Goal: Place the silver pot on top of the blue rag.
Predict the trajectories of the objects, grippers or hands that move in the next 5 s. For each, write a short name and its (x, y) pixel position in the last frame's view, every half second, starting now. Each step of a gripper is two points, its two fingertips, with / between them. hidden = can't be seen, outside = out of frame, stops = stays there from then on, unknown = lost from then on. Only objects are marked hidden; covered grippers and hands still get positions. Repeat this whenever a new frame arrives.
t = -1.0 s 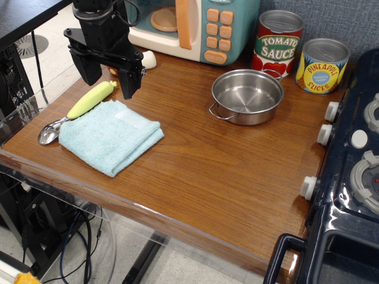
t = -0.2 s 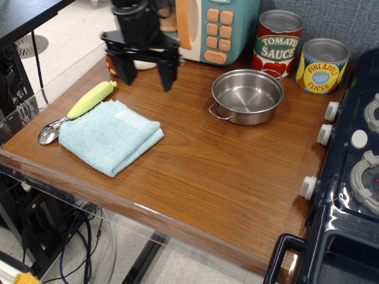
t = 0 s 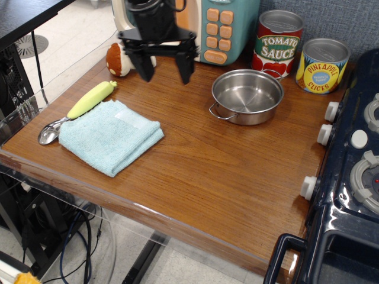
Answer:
silver pot: (247, 97) (247, 97) (247, 97) (246, 96) (237, 92) (181, 87) (98, 108) (96, 131) (100, 132) stops
black robot gripper: (147, 80)/(186, 83) (181, 90)/(218, 93) (205, 106)/(233, 109) (208, 104)/(221, 104) (201, 98)/(208, 99) (145, 95)/(151, 96) (63, 119)/(69, 120) (62, 139)/(70, 140) (64, 135)/(82, 139) (49, 104)/(81, 115) (35, 63)/(73, 79)

